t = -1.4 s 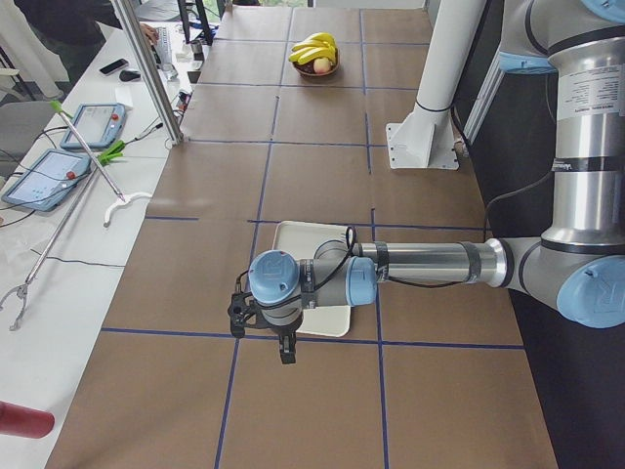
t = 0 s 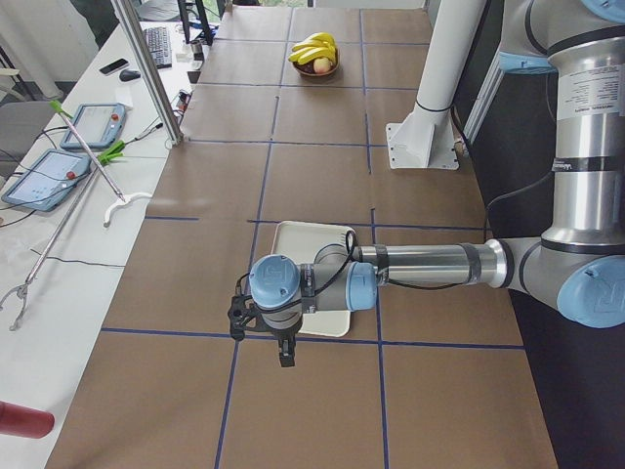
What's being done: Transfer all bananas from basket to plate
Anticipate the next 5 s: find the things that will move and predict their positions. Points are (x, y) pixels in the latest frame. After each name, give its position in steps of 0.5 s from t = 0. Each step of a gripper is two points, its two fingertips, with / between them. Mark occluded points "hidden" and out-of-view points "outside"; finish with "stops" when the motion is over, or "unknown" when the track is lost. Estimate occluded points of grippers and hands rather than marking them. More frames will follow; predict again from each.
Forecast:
robot's left gripper: (290, 356)/(289, 318) (289, 355)/(289, 318) (288, 355)/(288, 317) (288, 354)/(287, 316) (286, 352)/(287, 314) (283, 347)/(284, 310) (279, 345)/(282, 308) stops
robot's right gripper: outside outside outside outside outside (307, 2)/outside (313, 25)/(309, 19) (322, 40)/(317, 34) (327, 50)/(321, 43) (328, 53)/(323, 47) (328, 54)/(323, 49)

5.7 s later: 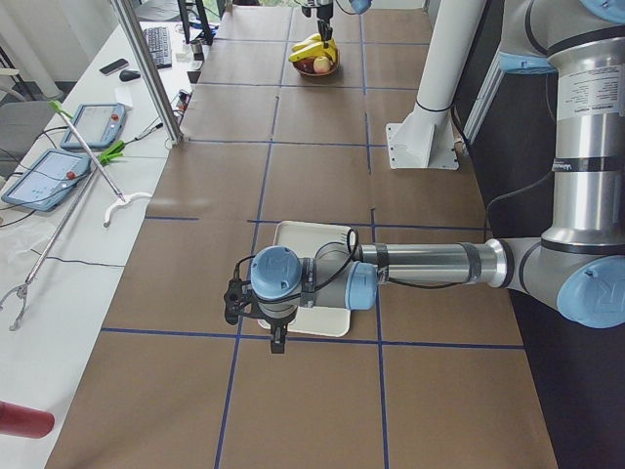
yellow banana: (313, 52) (307, 62) (300, 73) (296, 83) (302, 90) (309, 96) (312, 99) (313, 99) (314, 101) (310, 107) (300, 143)
robot's left gripper: (280, 342)/(283, 305) (275, 334)/(279, 298) (262, 277)/(264, 245) (268, 215)/(263, 189) (281, 140)/(269, 117) (296, 106)/(285, 82) (307, 102)/(298, 79) (305, 99)/(300, 88) (303, 99)/(300, 90) (298, 106)/(295, 98) (285, 148)/(282, 140)
robot's right gripper: (326, 47)/(324, 45) (318, 24)/(317, 24) (300, 57)/(300, 56) (308, 84)/(308, 84) (319, 96)/(319, 97) (324, 99)/(324, 100) (325, 99)/(325, 100) (325, 99)/(325, 100) (325, 97)/(325, 98) (325, 89)/(324, 93) (319, 78)/(318, 82)

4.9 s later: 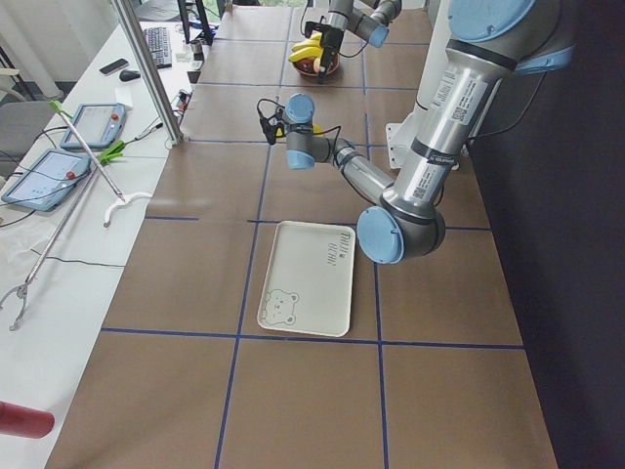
yellow banana: (300, 130) (303, 193) (306, 256) (307, 292) (306, 300) (306, 306) stops
robot's left gripper: (289, 135)/(286, 128) (278, 214)/(276, 205) (292, 276)/(291, 267) (295, 298)/(294, 288) (293, 305)/(294, 289) (287, 302)/(288, 274) (276, 265)/(274, 235) (276, 234)/(273, 205) (280, 222)/(277, 196) stops
robot's right gripper: (321, 81)/(320, 85) (309, 67)/(310, 69) (301, 59)/(302, 57) (300, 58)/(301, 56) (300, 58)/(300, 55) (302, 47)/(302, 43) (318, 27)/(317, 22) (325, 29)/(324, 22) (326, 33)/(325, 24) (326, 37)/(325, 28) (325, 40)/(324, 31)

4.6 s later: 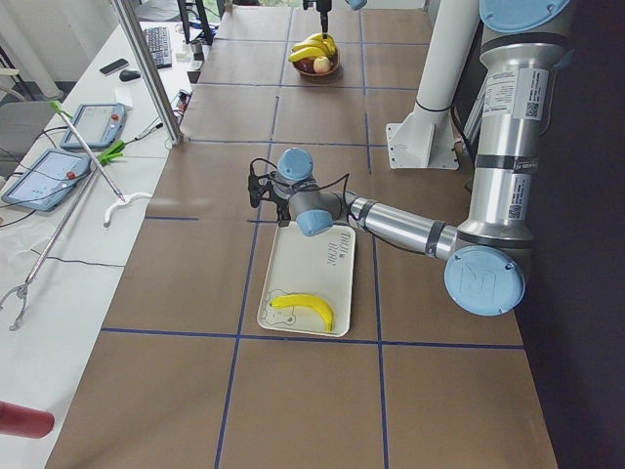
yellow banana: (320, 39) (317, 36) (314, 32) (310, 33) (302, 49) (294, 65) (299, 80) (309, 93) (314, 101) stops
robot's left gripper: (280, 221)/(277, 195) (280, 221)/(277, 195) (281, 222)/(278, 196) (282, 222)/(279, 196) (281, 214)/(277, 188) (282, 177)/(274, 153) (280, 139)/(268, 116) (291, 114)/(280, 91) (301, 113)/(291, 91) (302, 110)/(295, 96) (298, 110)/(295, 102)
robot's right gripper: (325, 38)/(324, 29) (325, 40)/(324, 32) (321, 39)/(321, 36) (318, 24)/(317, 21) (303, 22)/(303, 20) (298, 59)/(298, 58) (314, 92)/(314, 92) (324, 104)/(324, 105) stops

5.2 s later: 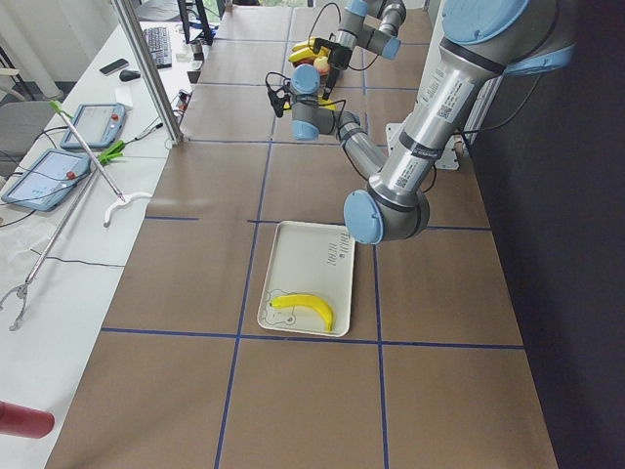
yellow banana: (311, 106) (302, 123) (302, 164) (308, 220) (313, 271) (312, 278) (311, 285) stops
robot's left gripper: (298, 111)/(294, 102) (293, 120)/(290, 112) (281, 171)/(279, 163) (289, 248)/(289, 239) (296, 274)/(295, 265) (292, 288)/(291, 271) (290, 280)/(290, 255) (281, 266)/(280, 238) (276, 257)/(276, 230) stops
robot's right gripper: (325, 101)/(324, 103) (327, 91)/(326, 95) (329, 77)/(327, 81) (317, 61)/(318, 60) (313, 56)/(314, 52) (313, 56)/(313, 51) (314, 51)/(314, 45) (323, 38)/(319, 29) (327, 39)/(323, 30) (323, 45)/(320, 36) (322, 46)/(320, 38)

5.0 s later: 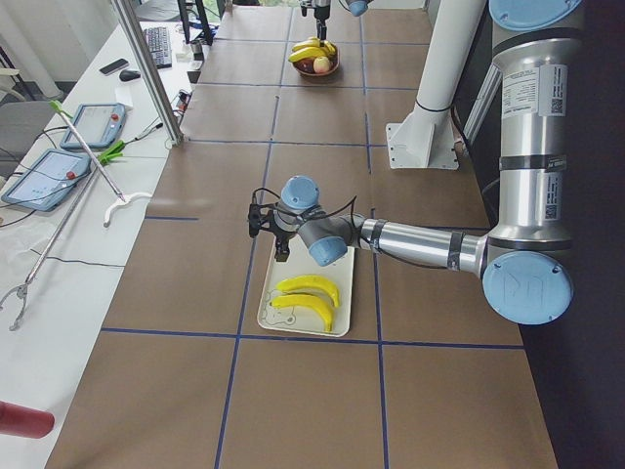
yellow banana: (311, 45) (311, 45) (311, 45) (311, 45) (311, 45) (311, 45) (310, 43) (307, 39) (300, 30) (292, 20) (295, 49)
robot's left gripper: (278, 256)/(278, 229) (279, 256)/(279, 229) (279, 260)/(279, 233) (279, 260)/(279, 233) (279, 260)/(279, 234) (279, 260)/(279, 234) (279, 260)/(279, 234) (280, 260)/(280, 233) (279, 258)/(279, 231) (275, 231)/(273, 205) (278, 184)/(272, 158)
robot's right gripper: (322, 46)/(320, 38) (322, 46)/(320, 40) (321, 46)/(320, 41) (321, 46)/(320, 41) (321, 46)/(320, 41) (322, 47)/(320, 41) (322, 47)/(321, 42) (320, 44)/(319, 40) (314, 19)/(314, 17) (301, 23)/(301, 23) (300, 55)/(300, 55)

